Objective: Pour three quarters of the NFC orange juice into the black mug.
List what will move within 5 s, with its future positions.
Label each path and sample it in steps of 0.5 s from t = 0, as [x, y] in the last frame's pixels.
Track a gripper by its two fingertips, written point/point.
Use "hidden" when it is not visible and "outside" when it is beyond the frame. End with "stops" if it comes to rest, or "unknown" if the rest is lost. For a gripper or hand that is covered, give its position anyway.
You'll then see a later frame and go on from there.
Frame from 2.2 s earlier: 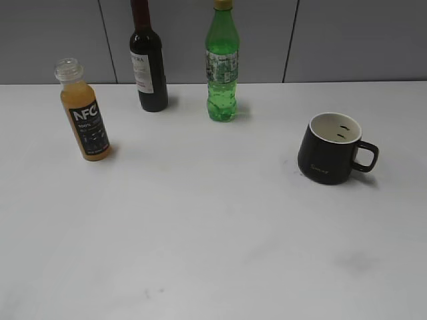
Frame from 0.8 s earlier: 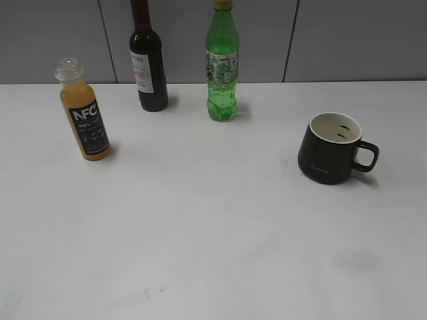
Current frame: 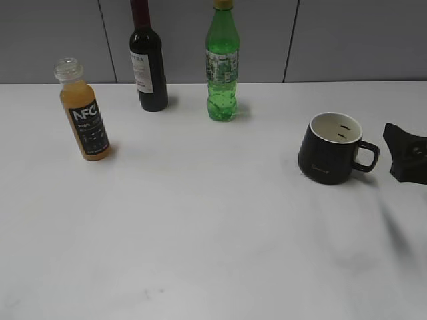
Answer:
black mug: [333, 148] [333, 148] [333, 148] [333, 148] [333, 148] [335, 148] [331, 154] [294, 166] [248, 182] [202, 197] [203, 202]
robot's right gripper: [407, 126]/outside [384, 182]/outside [383, 174]/[426, 175] [380, 164]/[420, 166] [376, 156]/[415, 159] [381, 148]/[391, 148] [380, 144]/[382, 145] [318, 122]/[320, 122] [244, 151]/[246, 150] [236, 160]/[238, 159] [238, 165]/[241, 164]

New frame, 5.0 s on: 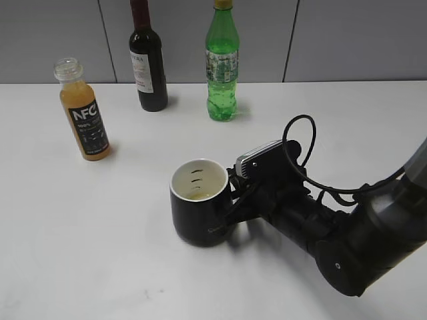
robot's right gripper: [238, 166]/[241, 165] [234, 179]/[259, 169] [240, 193]/[275, 178] [266, 193]/[303, 176] [255, 196]/[292, 173] [332, 248]/[366, 217] [395, 255]/outside outside outside stops

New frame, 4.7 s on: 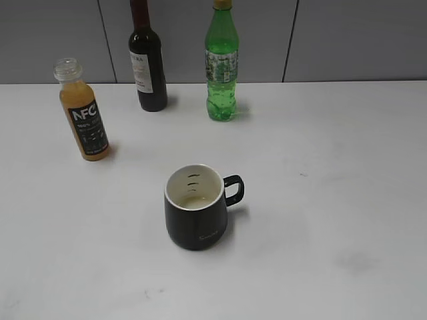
robot's left gripper: outside outside outside outside outside outside outside [28, 123]/[66, 133] [60, 131]/[96, 141] [75, 122]/[109, 130] [88, 116]/[115, 124]

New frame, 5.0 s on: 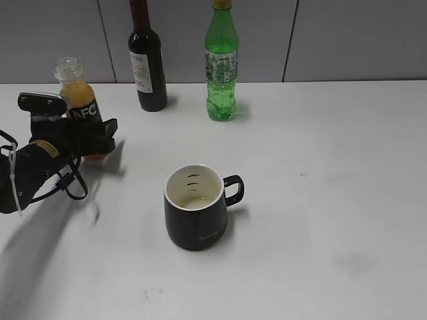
NFC orange juice bottle: [83, 111] [83, 110] [85, 103] [93, 93] [124, 108] [141, 122] [145, 126] [147, 128] [150, 131] [150, 133] [151, 136]
robot's left gripper: [88, 116]/[115, 124] [91, 117]/[114, 123] [90, 106]/[114, 113] [99, 103]/[122, 115] [138, 116]/[157, 134] [144, 122]/[159, 145] [149, 112]/[163, 138] [153, 114]/[166, 140] [154, 110]/[165, 138] [150, 107]/[160, 134] [151, 107]/[159, 134]

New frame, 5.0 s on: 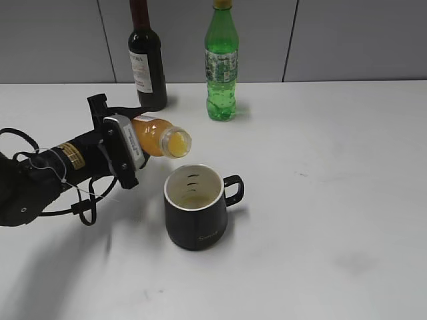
NFC orange juice bottle: [151, 136] [153, 139] [155, 142] [155, 143] [155, 143] [154, 136] [153, 131] [153, 123] [153, 119] [154, 121] [155, 123]
robot's left gripper: [151, 107]/[159, 134] [152, 107]/[158, 134] [153, 108]/[157, 134] [154, 108]/[156, 133] [154, 108]/[156, 133] [151, 98]/[154, 124] [150, 95]/[154, 121] [150, 83]/[154, 109] stops

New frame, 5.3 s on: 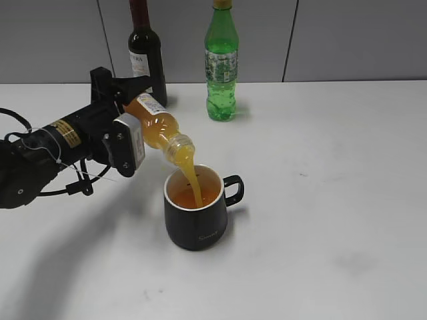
NFC orange juice bottle: [155, 123] [156, 124] [156, 125] [156, 125] [156, 126] [157, 126] [157, 126] [157, 126] [153, 115] [117, 91] [79, 68]
robot's left gripper: [152, 80]/[153, 105] [152, 79]/[153, 103] [152, 78]/[152, 102] [153, 78]/[152, 102] [154, 79]/[153, 102] [154, 78]/[153, 102] [154, 78]/[153, 101] [154, 78]/[153, 101] [151, 76]/[155, 102] [135, 73]/[156, 97] [81, 78]/[109, 86]

